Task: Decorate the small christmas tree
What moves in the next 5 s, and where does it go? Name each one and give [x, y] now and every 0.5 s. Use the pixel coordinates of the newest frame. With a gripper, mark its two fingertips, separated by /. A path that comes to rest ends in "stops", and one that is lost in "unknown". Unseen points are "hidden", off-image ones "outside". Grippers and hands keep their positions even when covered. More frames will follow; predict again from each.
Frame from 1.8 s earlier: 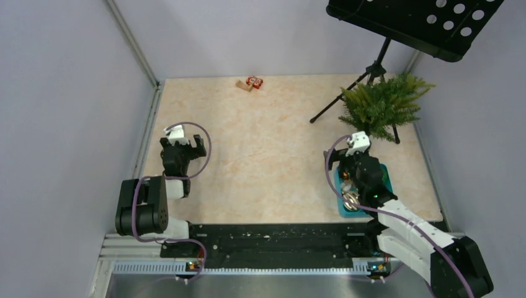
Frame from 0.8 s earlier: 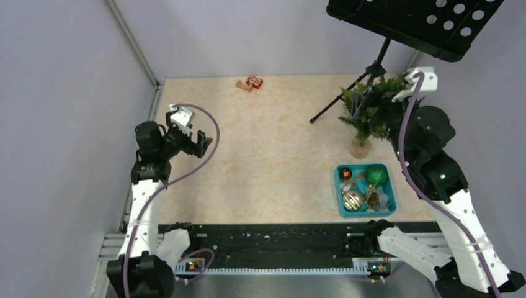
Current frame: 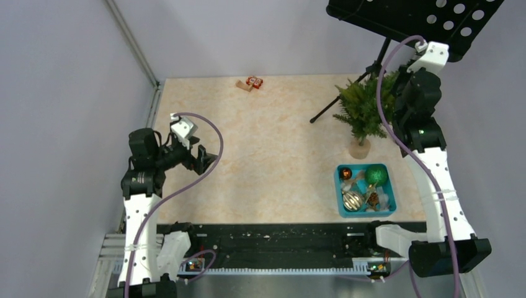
small green christmas tree: [367, 109] [321, 110] [275, 111] [229, 111] [224, 106] stops
blue tray of ornaments: [365, 190] [365, 190] [365, 190] [365, 190] [365, 190] [365, 190] [358, 184] [346, 173] [334, 163] [329, 158] [326, 155]
wire string lights with clear battery box: [382, 200] hidden hidden hidden [382, 200] [382, 200] [375, 194] [364, 182] [352, 170] hidden hidden
robot's left gripper: [199, 139]/[217, 155] [198, 132]/[216, 145] [194, 121]/[213, 131] [193, 118]/[213, 127] [188, 105]/[209, 116] [191, 105]/[211, 114] [191, 107]/[211, 117] [191, 112]/[211, 123] [192, 113]/[212, 125] stops
robot's right gripper: [407, 72]/[408, 72] [353, 71]/[353, 71] [275, 63]/[275, 63] [233, 77]/[234, 76] [225, 80]/[246, 63] [292, 117]/[315, 107] [333, 165]/[344, 164] [337, 176]/[341, 176] [314, 158]/[314, 158] [280, 133]/[291, 130] [300, 145]/[321, 139]

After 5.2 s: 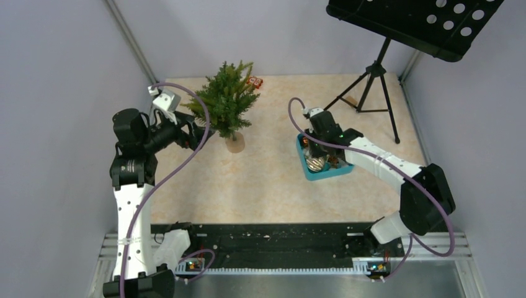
wire string lights with clear battery box: hidden [320, 138] [308, 173] [255, 163] [256, 195] [269, 195] [263, 229] [263, 228] [262, 203] [258, 171] [238, 190]
robot's left gripper: [195, 117]/[214, 129] [192, 115]/[213, 129] [200, 123]/[217, 145] [211, 142]/[224, 160] [220, 143]/[233, 162] [229, 143]/[241, 164] [228, 142]/[238, 159] [236, 142]/[245, 163] [226, 136]/[226, 136] [179, 108]/[179, 108] [175, 112]/[175, 112]
robot's right gripper: [312, 152]/[314, 151] [324, 92]/[324, 92] [302, 95]/[302, 95] [261, 148]/[261, 148] [251, 156]/[251, 156] [255, 173]/[255, 173] [259, 175]/[259, 175] [262, 176]/[262, 176] [264, 165]/[264, 165] [242, 160]/[242, 160] [241, 192]/[244, 167]

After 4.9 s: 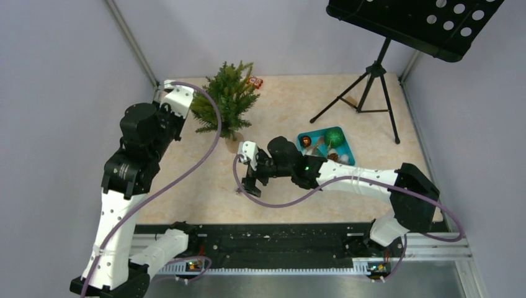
wire string lights with clear battery box: [239, 190] [233, 189] [233, 189] [237, 181] [245, 158] [249, 136] [250, 139] [253, 143] [250, 140] stops
robot's left gripper: [177, 111]/[177, 111] [166, 124]/[166, 124] [162, 125]/[162, 125] [156, 122]/[156, 122] [139, 100]/[139, 100] [128, 93]/[128, 93] [127, 109]/[127, 109] [120, 114]/[120, 114] [125, 111]/[125, 111] [137, 112]/[137, 112] [144, 126]/[144, 126]
robot's right gripper: [239, 189]/[244, 165] [250, 201]/[247, 177] [247, 198]/[245, 180] [249, 189]/[249, 186] [256, 158]/[257, 156] [258, 145]/[260, 142] [259, 148]/[260, 145] stops

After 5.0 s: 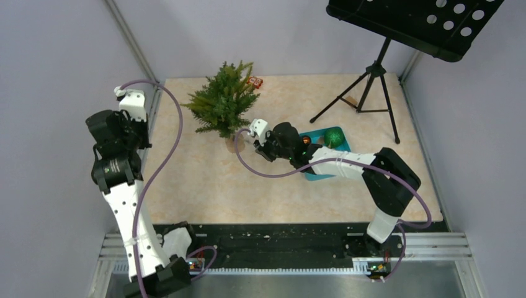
small green christmas tree: [224, 104] [224, 104] [224, 104] [224, 104] [224, 104] [225, 103] [232, 108] [245, 126] [251, 145] [254, 146] [251, 136]
wire string lights with clear battery box: [248, 139] [245, 145] [242, 152] [239, 156] [240, 156] [240, 156] [245, 155] [253, 153] hidden hidden [219, 147]
robot's left gripper: [143, 127]/[143, 127] [124, 115]/[124, 115] [130, 111]/[130, 111] [142, 103]/[142, 103] [146, 87]/[146, 87] [150, 90]/[150, 90] [158, 92]/[158, 92] [182, 112]/[182, 112] [203, 122]/[203, 122] [215, 120]/[215, 120] [216, 118]/[216, 118]
robot's right gripper: [258, 149]/[259, 147] [257, 143]/[259, 141] [255, 146]/[258, 142] [260, 141]/[274, 122] [235, 76]/[257, 64] [219, 75]/[243, 66] [230, 70]/[230, 70] [232, 101]/[232, 101] [239, 122]/[239, 122] [241, 126]/[238, 112] [246, 110]/[251, 88]

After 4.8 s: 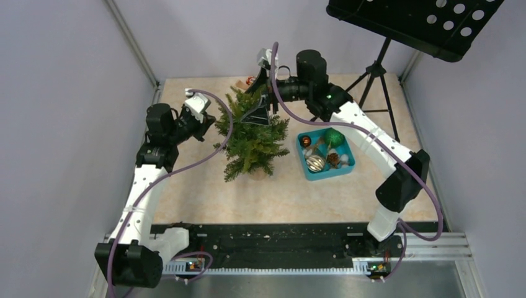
wire string lights with clear battery box: [219, 147] [219, 147] [219, 147] [219, 147] [219, 147] [219, 147] [219, 147] [219, 147] [221, 150] [257, 162] [270, 165]
robot's left gripper: [215, 118]/[215, 118] [216, 118]/[216, 118] [217, 117]/[217, 117] [218, 117]/[218, 117] [219, 117]/[219, 117] [219, 117]/[219, 117] [220, 117]/[220, 117] [217, 116]/[220, 119] [207, 116]/[219, 127] [204, 123]/[217, 137] [205, 115]/[220, 135]
robot's right gripper: [241, 119]/[243, 98] [259, 90]/[269, 68] [273, 80]/[281, 75] [246, 124]/[252, 117] [241, 127]/[247, 125] [238, 125]/[243, 126] [239, 129]/[239, 129] [249, 120]/[249, 120] [268, 74]/[268, 74] [280, 48]/[280, 48] [273, 48]/[273, 48]

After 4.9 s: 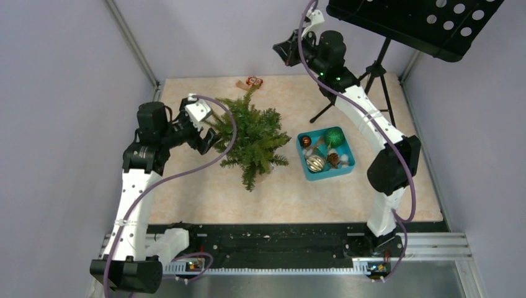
robot's left gripper: [205, 117]/[220, 136] [202, 120]/[218, 142] [201, 127]/[218, 148] [192, 125]/[212, 145] [199, 108]/[219, 129] [225, 107]/[240, 135] [232, 111]/[244, 139] [234, 105]/[246, 127] [238, 103]/[249, 124] [252, 115]/[252, 115] [229, 114]/[229, 114]
robot's right gripper: [273, 47]/[273, 47] [277, 46]/[277, 46] [292, 39]/[292, 39] [264, 87]/[264, 87] [233, 122]/[233, 122] [221, 118]/[221, 118] [220, 115]/[220, 115] [229, 113]/[229, 113] [230, 111]/[230, 111] [231, 108]/[231, 108] [230, 123]/[237, 106]

